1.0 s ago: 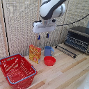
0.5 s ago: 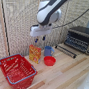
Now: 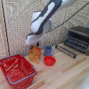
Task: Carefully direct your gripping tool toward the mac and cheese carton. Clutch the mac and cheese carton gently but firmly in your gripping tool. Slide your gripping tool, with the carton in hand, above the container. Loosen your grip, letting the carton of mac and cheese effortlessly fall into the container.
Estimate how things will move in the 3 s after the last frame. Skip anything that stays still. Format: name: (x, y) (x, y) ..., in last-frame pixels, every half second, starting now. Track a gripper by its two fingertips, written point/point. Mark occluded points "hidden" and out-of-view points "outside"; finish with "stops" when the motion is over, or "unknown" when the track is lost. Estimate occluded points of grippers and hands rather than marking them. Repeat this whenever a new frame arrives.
yellow and orange mac and cheese carton: (35, 54) (35, 54) (34, 53) (34, 51) (35, 41) (33, 32) (28, 34)
gripper: (38, 46)/(32, 48) (35, 50)/(29, 53) (34, 51)/(30, 53) (33, 47)/(31, 48) (34, 37)/(33, 38) (31, 27)/(29, 28) (27, 26)/(25, 27)

